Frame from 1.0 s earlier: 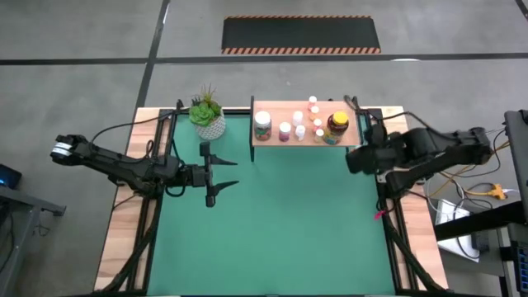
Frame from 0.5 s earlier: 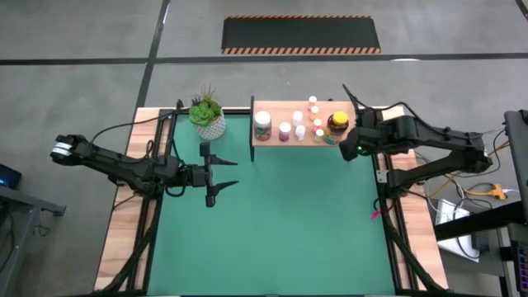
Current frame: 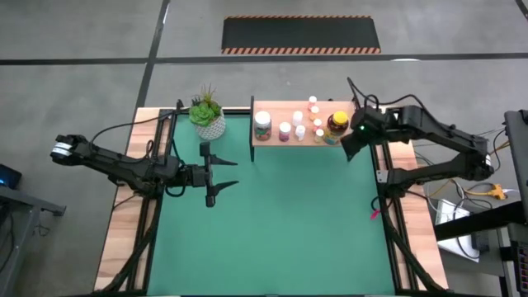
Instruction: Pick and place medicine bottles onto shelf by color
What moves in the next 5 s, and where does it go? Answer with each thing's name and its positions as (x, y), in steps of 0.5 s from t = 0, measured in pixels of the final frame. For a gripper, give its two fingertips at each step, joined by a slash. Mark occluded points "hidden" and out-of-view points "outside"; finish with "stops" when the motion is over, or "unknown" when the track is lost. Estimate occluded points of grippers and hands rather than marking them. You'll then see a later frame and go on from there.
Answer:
robot's left gripper: (237, 164)/(239, 179) (237, 164)/(239, 180) (237, 164)/(239, 179) (237, 164)/(239, 179) (238, 164)/(239, 179) (235, 185)/(233, 200) (222, 176)/(222, 188) (209, 176)/(209, 181) (203, 175)/(203, 177) (207, 179)/(207, 179) (210, 182)/(210, 182)
robot's right gripper: (352, 138)/(357, 136) (351, 135)/(356, 133) (348, 135)/(354, 133) (348, 133)/(357, 130) (330, 152)/(333, 147) (299, 194)/(298, 188) (286, 182)/(285, 181) (314, 170)/(314, 170) (339, 157)/(339, 157) (336, 160)/(336, 160) (333, 181)/(333, 181)

